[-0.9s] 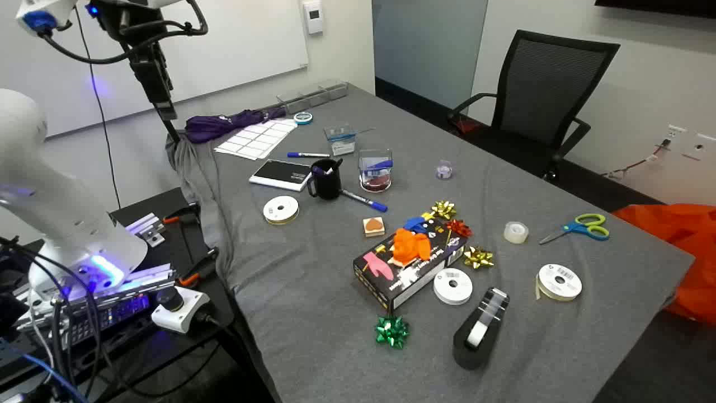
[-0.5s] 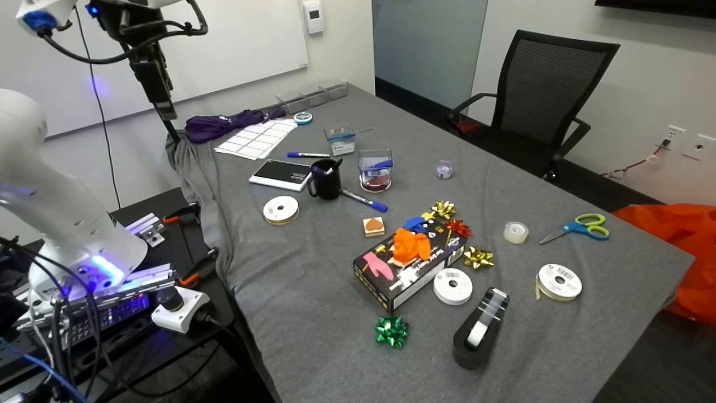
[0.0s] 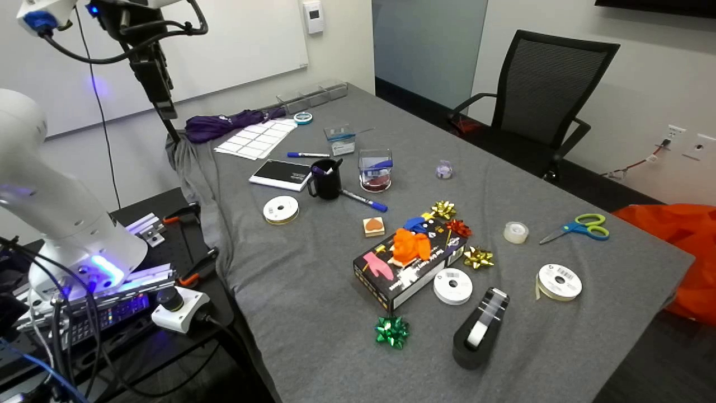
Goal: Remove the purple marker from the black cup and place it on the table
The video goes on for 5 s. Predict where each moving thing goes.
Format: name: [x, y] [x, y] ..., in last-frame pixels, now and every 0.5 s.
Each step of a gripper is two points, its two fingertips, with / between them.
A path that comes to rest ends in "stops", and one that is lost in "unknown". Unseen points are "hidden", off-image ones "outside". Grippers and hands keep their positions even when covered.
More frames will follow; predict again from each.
gripper: [172, 116]/[168, 90] [213, 95]/[207, 67] [274, 97]/[269, 71] [302, 108]/[301, 85] [304, 109]/[304, 87] [321, 127]/[320, 105] [324, 161]/[323, 140] [322, 172]/[318, 151] [325, 178]/[319, 157] [326, 183]/[319, 166] [324, 179]/[321, 173]

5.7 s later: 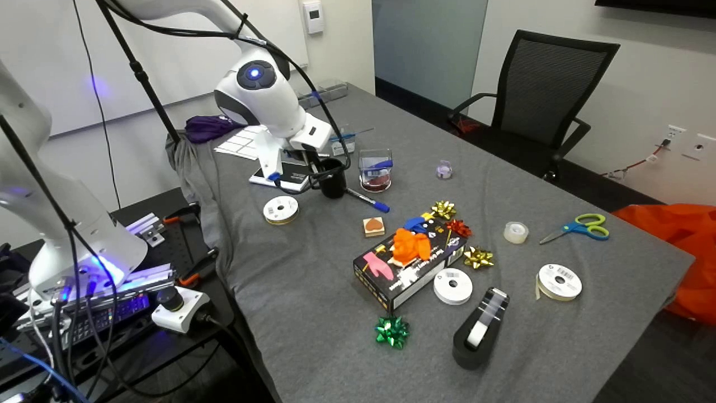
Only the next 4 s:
purple marker: [329, 180] [324, 172] [314, 160] [304, 154] [321, 169] [337, 184] [348, 199] [343, 215] [338, 231]
gripper: [323, 178]/[321, 174] [317, 171]/[315, 166] [309, 162]/[308, 157] [293, 152]/[291, 147] [303, 160]/[301, 156] [330, 184]/[329, 180] [342, 193]/[338, 184] [342, 203]/[334, 183] [319, 236]/[312, 216]

